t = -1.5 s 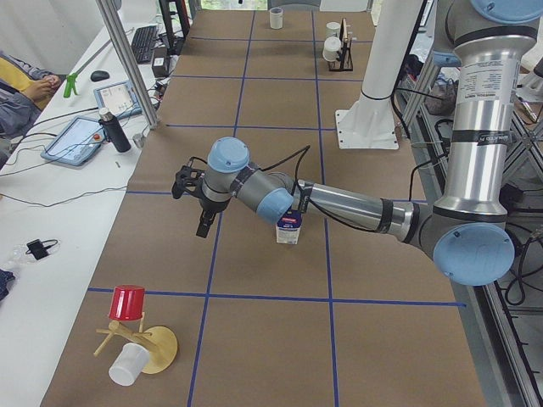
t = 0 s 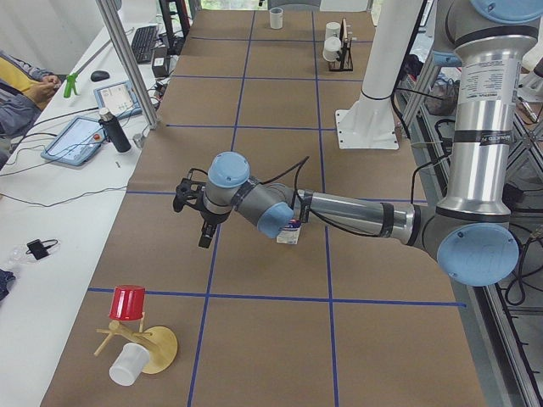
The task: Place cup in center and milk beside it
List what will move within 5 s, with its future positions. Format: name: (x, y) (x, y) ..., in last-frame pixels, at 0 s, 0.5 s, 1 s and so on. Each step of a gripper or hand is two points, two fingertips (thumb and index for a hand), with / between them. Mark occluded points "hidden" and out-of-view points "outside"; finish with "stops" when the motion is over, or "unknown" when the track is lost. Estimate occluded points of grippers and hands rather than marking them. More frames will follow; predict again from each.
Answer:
white cup: (276, 18) (276, 18) (276, 18) (276, 18) (257, 19) (237, 19) (234, 52) (232, 86) (235, 106) (240, 120) (241, 120)
hand on the left: (49, 86)/(55, 88) (49, 85)/(55, 88) (48, 84)/(54, 87) (49, 84)/(55, 87) (48, 83)/(55, 85) (46, 81)/(55, 84) (45, 81)/(54, 84) (45, 81)/(54, 83) (44, 80)/(52, 81) stops
robot's left gripper: (204, 243)/(212, 217) (202, 245)/(210, 218) (201, 243)/(210, 217) (201, 242)/(210, 216) (201, 242)/(210, 216) (202, 242)/(211, 216) (202, 243)/(211, 217) (203, 244)/(211, 218) (203, 244)/(211, 217) (203, 242)/(211, 216) (212, 224)/(217, 197)
robot's right gripper: (257, 7)/outside (269, 9)/(269, 2) (274, 13)/(275, 7) (275, 14)/(276, 11) (265, 10)/(266, 8) (240, 11)/(242, 9) (225, 41)/(227, 39) (231, 82)/(233, 79) (239, 105)/(241, 101) (241, 109)/(243, 104) (234, 100)/(241, 90)

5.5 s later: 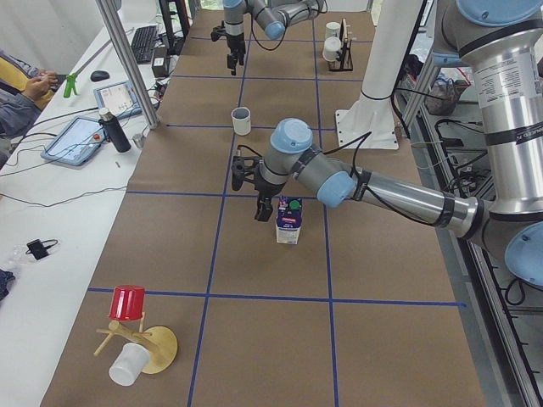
blue and white milk carton: (288, 220) (288, 220) (288, 218) (287, 214) (273, 197) (222, 140) (221, 134) (223, 129) (222, 126) stops
robot's left gripper: (251, 219)/(251, 192) (280, 217)/(279, 194) (286, 219)/(286, 198) (287, 215)/(287, 204) (269, 192)/(269, 180) (220, 134)/(220, 127) (213, 118)/(214, 112) (219, 115)/(220, 109) (221, 117)/(224, 106) (212, 121)/(218, 106) (196, 170)/(208, 152)
robot's right gripper: (233, 77)/(240, 68) (233, 74)/(239, 64) (234, 76)/(239, 66) (234, 75)/(240, 66) (230, 65)/(236, 55) (229, 55)/(235, 46) (235, 51)/(240, 41) (235, 50)/(240, 41) (235, 50)/(240, 41) (233, 44)/(237, 35) (234, 28)/(237, 19)

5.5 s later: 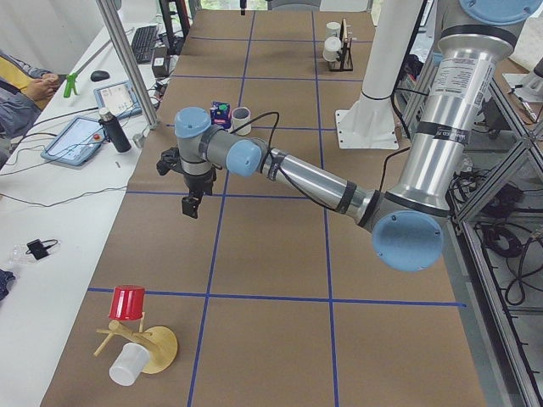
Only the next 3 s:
robot's left gripper: (194, 217)/(208, 196) (194, 222)/(207, 200) (192, 217)/(205, 195) (187, 218)/(198, 195) (185, 222)/(195, 198) stops

